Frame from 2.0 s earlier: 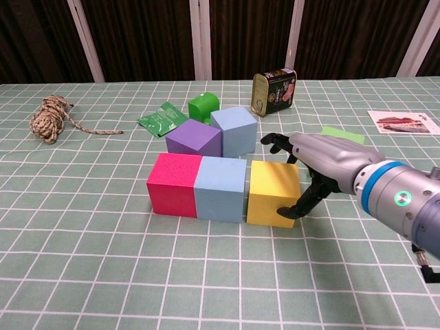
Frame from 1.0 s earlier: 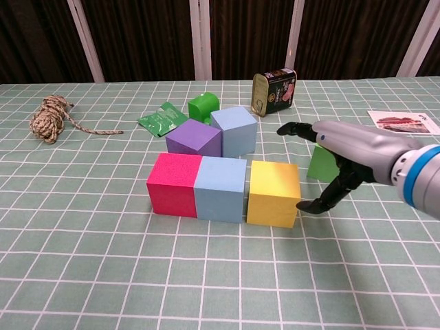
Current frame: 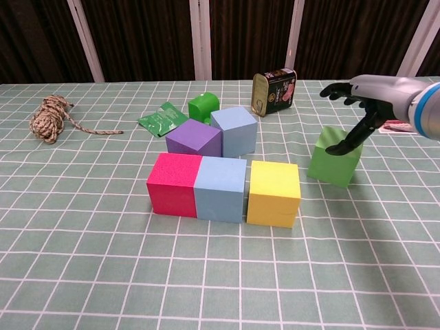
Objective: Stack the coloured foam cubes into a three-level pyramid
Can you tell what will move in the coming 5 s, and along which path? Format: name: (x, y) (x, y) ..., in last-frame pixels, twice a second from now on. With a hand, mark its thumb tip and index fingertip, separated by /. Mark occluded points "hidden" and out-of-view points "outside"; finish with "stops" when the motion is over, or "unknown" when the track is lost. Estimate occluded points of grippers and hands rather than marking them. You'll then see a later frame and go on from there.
green foam cube: (335, 157) (335, 157) (335, 157) (336, 157) (343, 154) (357, 153) (371, 162) (397, 175) (405, 185) (409, 189) (409, 189)
right robot hand: (327, 150)/(321, 94) (326, 156)/(320, 103) (333, 163)/(328, 111) (339, 163)/(333, 113) (347, 159)/(334, 110) (366, 159)/(342, 108) (384, 168)/(350, 113) (412, 182)/(370, 125) (423, 192)/(379, 135) (429, 196)/(382, 140) (429, 198)/(384, 142)

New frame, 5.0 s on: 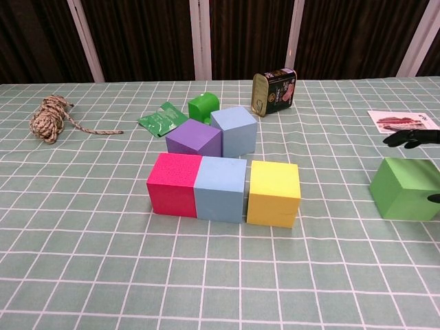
green foam cube: (409, 189) (408, 187) (408, 187) (411, 184) (405, 170) (395, 149) (350, 128) (309, 123) (278, 125) (284, 128) (281, 138)
right robot hand: (429, 198)/(384, 142) (418, 191)/(386, 136) (413, 193)/(385, 138) (416, 191)/(390, 135) (412, 176)/(387, 120) (402, 155)/(378, 97) (358, 134)/(332, 73) (312, 129)/(288, 67) (275, 131)/(254, 68) (277, 134)/(260, 71) (273, 144)/(258, 82)

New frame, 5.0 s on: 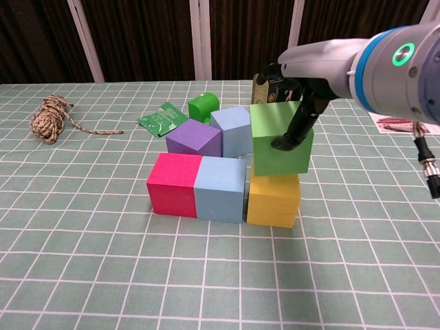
green foam cube: (281, 138) (274, 142) (264, 147) (250, 148) (245, 153) (246, 155) (251, 155) (256, 156) stops
right robot hand: (273, 144)/(258, 82) (265, 146)/(255, 85) (254, 151)/(246, 89) (240, 152)/(237, 91) (235, 157)/(233, 97) (236, 159)/(235, 99) (242, 159)/(240, 100) (246, 160)/(245, 101) stops

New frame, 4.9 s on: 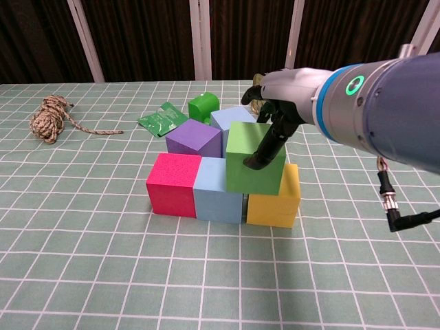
right robot hand: (245, 162)/(243, 102) (243, 164)/(241, 105) (255, 159)/(250, 99) (286, 146)/(280, 86) (360, 104)/(359, 48) outside outside outside outside outside outside
left robot hand: outside outside outside outside outside outside (0, 103)/(34, 43) (69, 112)/(109, 48) (137, 126)/(178, 70) (166, 143)/(204, 91) (176, 147)/(212, 96)

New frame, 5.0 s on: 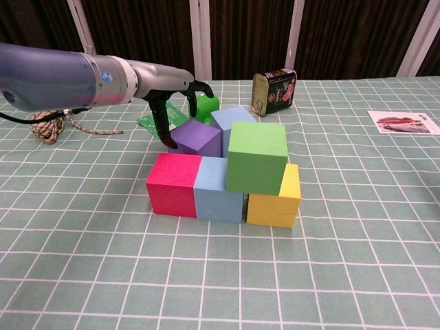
purple foam cube: (195, 144) (195, 144) (195, 144) (193, 143) (183, 135) (149, 122) (107, 123) (137, 116) (165, 133) (168, 132) (177, 136)
left robot hand: (176, 147)/(212, 96) (181, 147)/(217, 96) (183, 149)/(218, 99) (184, 151)/(219, 102) (176, 139)/(206, 93) (140, 124)/(174, 74) (93, 125)/(136, 72) (124, 117)/(164, 60) (158, 133)/(193, 76) (165, 133)/(197, 74) (175, 138)/(204, 78)

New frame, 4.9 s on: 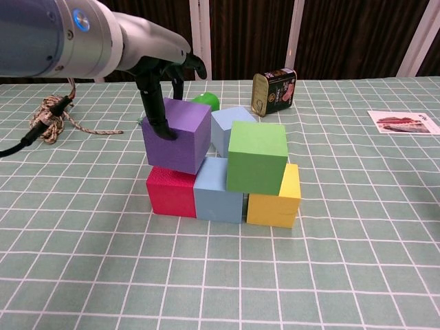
purple foam cube: (177, 135) (178, 140) (181, 144) (187, 147) (192, 151) (195, 151) (197, 152) stops
left robot hand: (175, 137)/(204, 77) (176, 143)/(205, 82) (181, 147)/(207, 84) (186, 151)/(211, 87) (192, 155)/(215, 90) (196, 156)/(217, 90) (198, 156)/(219, 91) (201, 157)/(222, 91) (202, 158)/(222, 92) (201, 158)/(222, 90) (198, 158)/(221, 89)

